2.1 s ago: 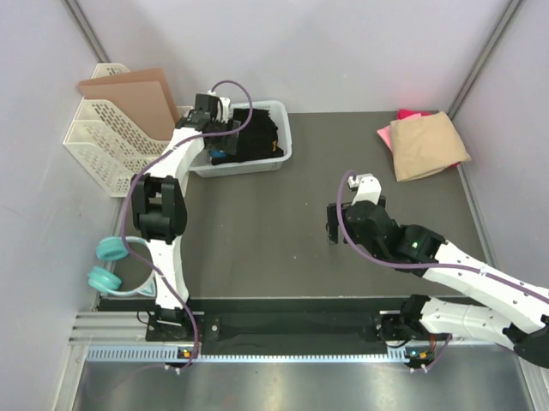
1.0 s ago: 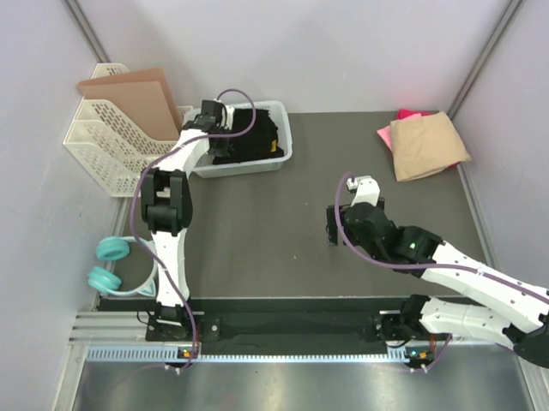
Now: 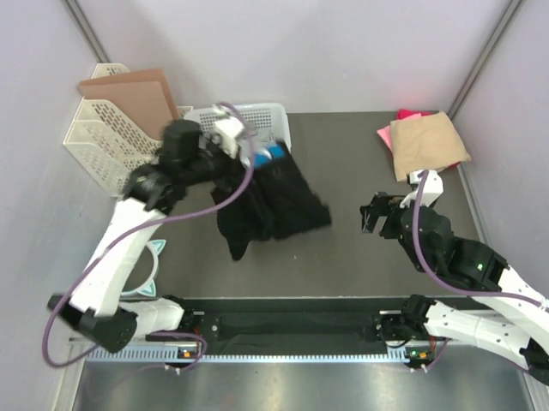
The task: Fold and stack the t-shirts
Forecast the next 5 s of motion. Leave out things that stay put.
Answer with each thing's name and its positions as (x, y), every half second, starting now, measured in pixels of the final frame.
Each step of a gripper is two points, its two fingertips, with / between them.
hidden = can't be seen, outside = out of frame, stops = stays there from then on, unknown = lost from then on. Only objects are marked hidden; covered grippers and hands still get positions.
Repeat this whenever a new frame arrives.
black t-shirt with daisy print: (268, 200) (262, 232) (261, 238) (261, 241) (265, 239) (271, 237) (284, 206) (295, 229) (280, 211) (262, 189) (252, 211)
robot's left gripper: (247, 170)/(247, 170) (267, 218)/(278, 232) (225, 213)/(248, 228) (216, 225)/(239, 235) (227, 238)/(247, 248) (253, 227)/(253, 227) (246, 152)/(246, 152) (242, 181)/(242, 181) (242, 158)/(242, 158) (223, 131)/(223, 131) (211, 209)/(214, 218)
robot's right gripper: (362, 206)/(394, 206) (360, 208)/(392, 209) (327, 233)/(357, 228) (270, 286)/(293, 265) (266, 271)/(285, 255) (298, 239)/(298, 239) (334, 200)/(335, 199) (338, 212)/(339, 212) (365, 182)/(366, 182) (405, 159)/(406, 159) (365, 209)/(384, 205)

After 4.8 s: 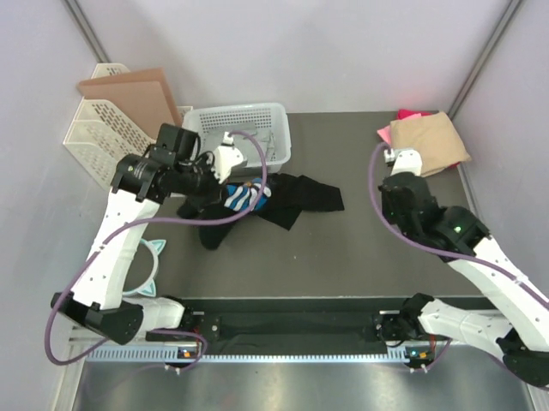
black t-shirt with daisy print: (257, 201) (246, 223) (243, 229) (243, 229) (243, 229) (253, 233) (262, 246) (267, 248) stops
robot's left gripper: (219, 198)/(219, 198) (198, 196)/(214, 227) (173, 201)/(197, 222) (171, 207)/(195, 219) (178, 217)/(200, 226) (178, 211)/(201, 221) (176, 208)/(199, 218) (193, 200)/(215, 210) (206, 215)/(225, 225) (215, 179)/(215, 179) (198, 196)/(220, 208)
robot's right gripper: (388, 200)/(390, 199) (338, 197)/(359, 192) (328, 189)/(348, 188) (328, 200)/(343, 199) (332, 200)/(332, 200) (366, 222)/(366, 222) (355, 302)/(362, 301) (334, 214)/(356, 214) (311, 221)/(331, 219) (308, 214)/(326, 212) (310, 219)/(331, 217)

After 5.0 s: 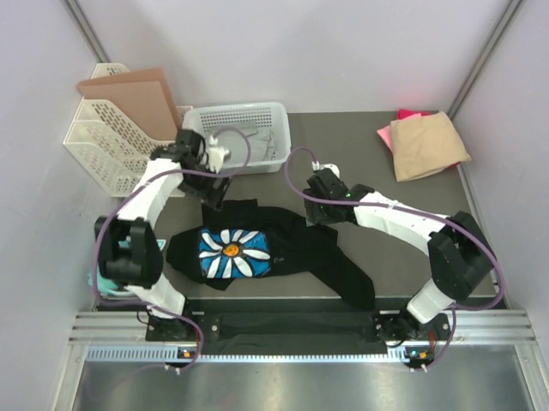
black t-shirt with daisy print: (268, 248) (268, 248) (267, 245) (257, 222) (255, 222) (253, 223) (256, 189) (265, 169) (269, 226) (266, 252) (270, 250)
robot's left gripper: (198, 196)/(220, 208) (201, 214)/(222, 224) (215, 222)/(215, 222) (202, 145)/(202, 145) (191, 169)/(191, 169) (190, 177)/(190, 177) (185, 133)/(185, 133) (198, 120)/(198, 120) (184, 191)/(200, 213) (183, 190)/(200, 209) (177, 202)/(194, 214)
robot's right gripper: (310, 219)/(331, 217) (313, 222)/(333, 219) (319, 220)/(336, 218) (316, 225)/(338, 223) (296, 225)/(317, 224) (300, 232)/(300, 232) (339, 157)/(339, 157) (366, 136)/(366, 137) (358, 232)/(377, 234) (351, 222)/(374, 225) (362, 236)/(387, 241)

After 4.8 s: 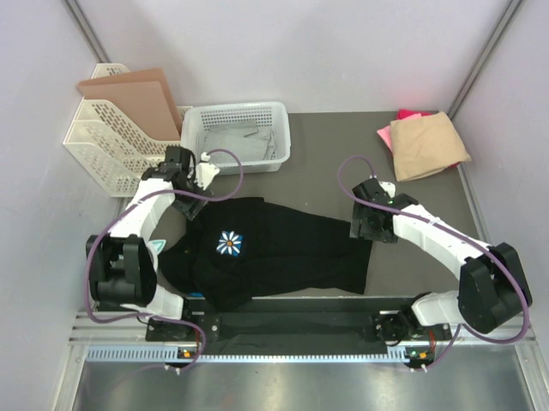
black t-shirt with daisy print: (266, 252) (276, 248) (285, 244) (295, 240) (295, 240) (295, 240) (292, 239) (281, 235) (287, 198) (300, 187) (298, 275)
robot's left gripper: (179, 203)/(194, 216) (180, 205)/(197, 216) (190, 213)/(191, 214) (203, 177)/(203, 177) (215, 214)/(230, 226) (222, 209)/(236, 218) (224, 214)/(224, 214) (179, 193)/(179, 193) (179, 145)/(179, 145) (139, 183)/(139, 183) (181, 181)/(181, 181)
robot's right gripper: (359, 235)/(384, 239) (360, 234)/(381, 239) (365, 225)/(365, 225) (396, 208)/(397, 208) (393, 218)/(393, 218) (389, 216)/(390, 216) (390, 216)/(390, 216) (391, 216)/(391, 216) (396, 184)/(396, 184) (473, 178)/(474, 178) (440, 169)/(440, 170)

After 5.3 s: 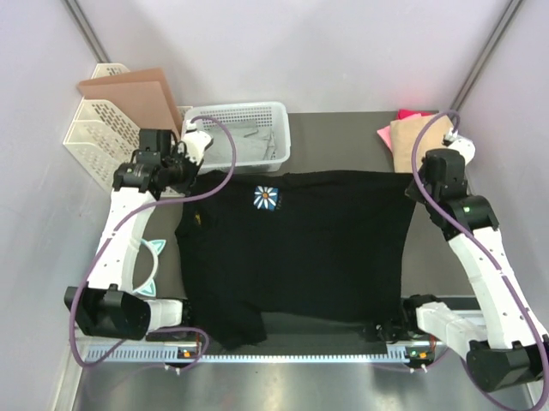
black t-shirt with daisy print: (292, 253) (290, 260) (287, 271) (285, 273) (285, 273) (285, 273) (285, 273) (284, 271) (276, 249) (276, 256) (276, 258)
robot's left gripper: (193, 180)/(193, 180) (191, 224)/(191, 224) (187, 245)/(188, 246) (177, 223)/(198, 245) (210, 197)/(229, 212) (241, 192)/(257, 207) (253, 196)/(258, 201) (252, 205)/(252, 205) (239, 139)/(239, 139) (229, 147)/(229, 147) (224, 155)/(224, 155)
robot's right gripper: (416, 183)/(416, 183) (412, 212)/(413, 212) (392, 242)/(400, 246) (376, 233)/(392, 242) (364, 231)/(379, 238) (365, 236)/(379, 242) (366, 236)/(377, 241) (370, 236)/(377, 239) (374, 236)/(378, 237) (370, 234)/(386, 241) (369, 256)/(388, 263)

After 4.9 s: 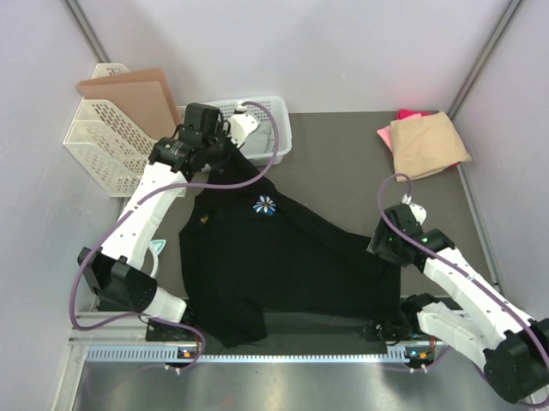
black t-shirt with daisy print: (276, 258) (276, 259) (276, 259) (277, 258) (285, 249) (288, 241) (288, 232) (287, 242) (287, 253) (286, 259) (285, 264)
robot's left gripper: (227, 155)/(227, 155) (218, 162)/(218, 162) (216, 164)/(216, 164) (212, 164)/(212, 164) (196, 155)/(196, 155) (198, 148)/(198, 148) (191, 132)/(191, 132) (201, 151)/(201, 151) (200, 187)/(200, 187) (200, 204)/(200, 204) (197, 233)/(204, 242)
robot's right gripper: (371, 248)/(389, 256) (373, 254)/(391, 262) (378, 254)/(384, 257) (383, 233)/(384, 234) (396, 205)/(397, 206) (395, 173)/(396, 173) (392, 159)/(393, 159) (399, 173)/(399, 173) (405, 189)/(406, 189) (399, 223)/(400, 223) (382, 231)/(400, 238)

